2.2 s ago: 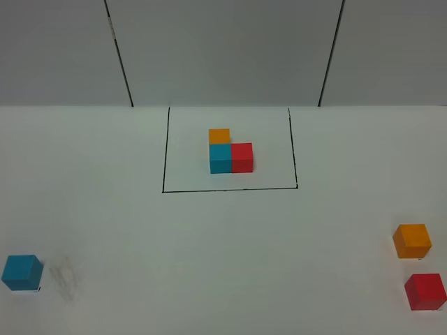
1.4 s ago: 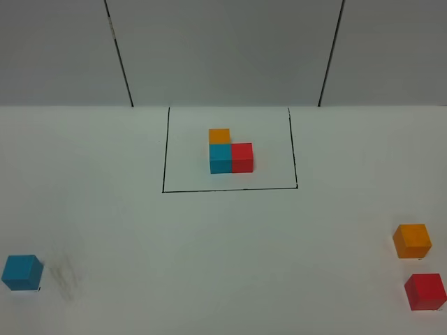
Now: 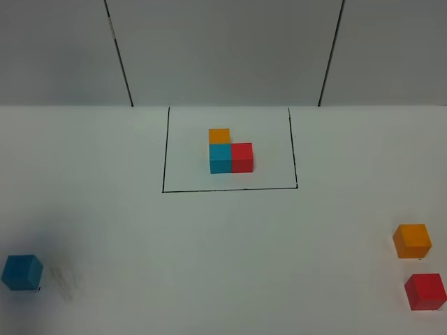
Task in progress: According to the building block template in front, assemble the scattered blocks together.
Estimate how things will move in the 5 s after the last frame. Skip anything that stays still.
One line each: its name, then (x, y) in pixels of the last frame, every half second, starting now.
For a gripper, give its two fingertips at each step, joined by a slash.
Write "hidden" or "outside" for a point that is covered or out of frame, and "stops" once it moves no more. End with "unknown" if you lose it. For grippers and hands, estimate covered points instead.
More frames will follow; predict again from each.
blue cube: (22, 273) (22, 273) (22, 273) (22, 273) (22, 273) (22, 273) (22, 273) (23, 268) (93, 227) (191, 196) (213, 248)
left gripper: outside outside (7, 267)/(17, 266) (19, 270)/(34, 269) (14, 270)/(40, 270) (5, 271)/(42, 270) (0, 277)/(45, 274) (1, 276)/(42, 273) (79, 224)/(105, 238) (187, 183)/(195, 214) (213, 240)/(215, 265)

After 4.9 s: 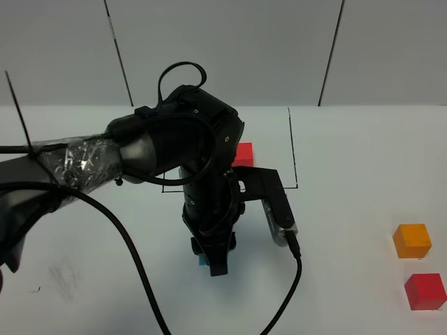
blue cube: (213, 248) hidden hidden hidden hidden hidden hidden (220, 266) stops
left gripper: (213, 239)/(214, 264) (215, 245)/(216, 269) (216, 250)/(218, 275) (218, 256)/(220, 280) (217, 254)/(219, 283) (221, 243)/(224, 283) outside outside outside outside outside

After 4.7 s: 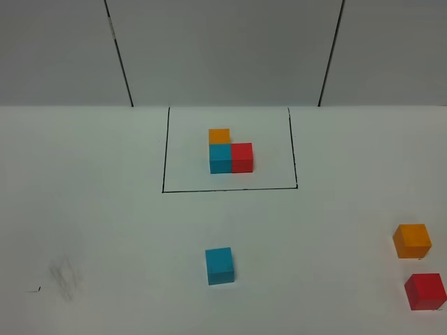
right gripper: outside outside outside outside outside outside outside (435, 291)/(446, 292) (416, 289)/(446, 290) (402, 293)/(446, 295) (407, 302)/(445, 303)

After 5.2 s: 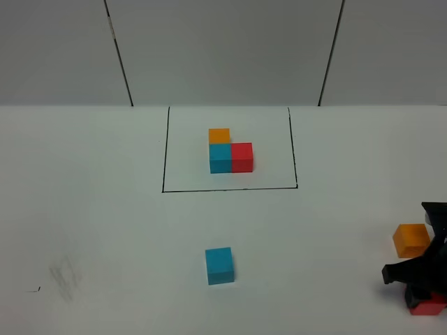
red cube: (426, 297) (424, 270) (352, 239) (312, 245) (272, 251) (269, 258) (257, 259) (251, 261) (247, 263) (243, 264) (240, 264)
right gripper: (410, 306)/(444, 306) (415, 284)/(433, 265) (352, 259)/(360, 231) (313, 263)/(316, 237) (275, 267)/(272, 242) (270, 273)/(267, 248) (259, 274)/(256, 249) (254, 276)/(250, 251) (250, 279)/(246, 253) (245, 279)/(242, 254) (243, 280)/(240, 254)

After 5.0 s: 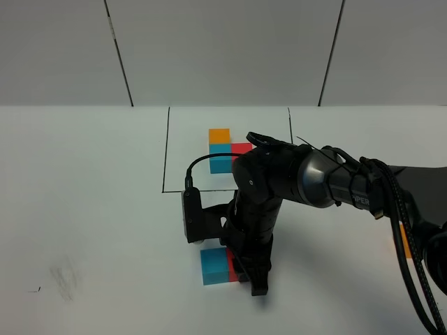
orange cube: (412, 241) (412, 241) (412, 241) (412, 241) (412, 241) (412, 241) (412, 241) (412, 241) (412, 237) (412, 215) (412, 192)
right gripper: (243, 280)/(240, 255) (242, 282)/(240, 251) (253, 282)/(249, 237) (334, 232)/(332, 207) (415, 183)/(414, 177) (427, 206)/(446, 208) (403, 228)/(446, 230) (391, 236)/(443, 237) (387, 240)/(438, 242) (389, 219)/(436, 220) (390, 198)/(434, 199)

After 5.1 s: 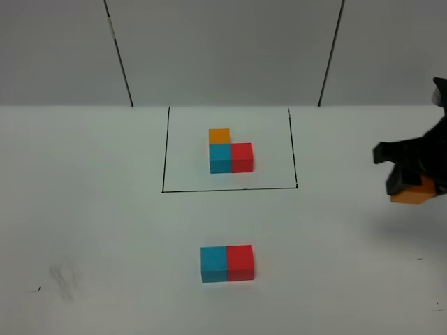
orange cube: (412, 187) (313, 158) (255, 191) (225, 205) (215, 205) (213, 206) (218, 226) (218, 233) (215, 237) (214, 241) (214, 242)
right gripper: (390, 193)/(433, 194) (293, 166)/(331, 164) (237, 200)/(271, 195) (208, 215)/(241, 212) (199, 215)/(231, 213) (197, 216)/(228, 215) (203, 235)/(233, 234) (203, 243)/(233, 241) (201, 247)/(231, 245) (199, 251)/(230, 248) (199, 253)/(230, 249)

